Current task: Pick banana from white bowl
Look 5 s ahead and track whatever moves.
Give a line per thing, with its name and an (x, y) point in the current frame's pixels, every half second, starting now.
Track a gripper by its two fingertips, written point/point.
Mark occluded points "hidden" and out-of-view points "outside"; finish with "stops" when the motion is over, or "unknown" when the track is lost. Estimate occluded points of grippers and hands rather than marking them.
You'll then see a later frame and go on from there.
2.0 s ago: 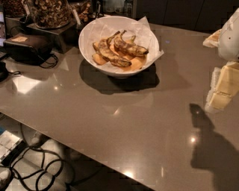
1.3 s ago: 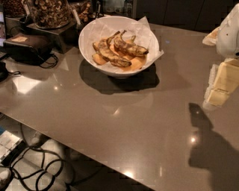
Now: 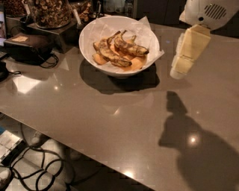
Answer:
robot gripper: (176, 76)/(181, 19) (158, 63)/(169, 10) (153, 61)/(167, 8) (133, 52)/(152, 4) (126, 48)/(148, 3) (121, 46)/(146, 4) (108, 42)/(141, 8) (111, 43)/(140, 17) (116, 46)/(142, 25) (119, 49)/(144, 29) (121, 51)/(144, 34)

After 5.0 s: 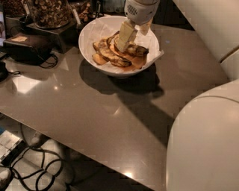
brown-spotted banana: (129, 46) (129, 46) (129, 46) (129, 46) (129, 46) (128, 47) (127, 48) (129, 45) (130, 43) (131, 42) (132, 40)
robot gripper: (121, 51)/(144, 34) (119, 54)/(141, 37) (120, 54)/(140, 39) (124, 53)/(139, 41) (122, 55)/(137, 43) (120, 56)/(134, 45) (122, 57)/(131, 46) (123, 54)/(133, 43) (125, 52)/(135, 41) (126, 51)/(136, 40) (128, 50)/(137, 38)

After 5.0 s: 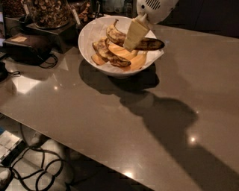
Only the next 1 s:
brown-spotted banana: (132, 40) (130, 42) (127, 44)
robot gripper: (128, 50)/(137, 38) (125, 53)/(135, 40) (123, 55)/(133, 43)

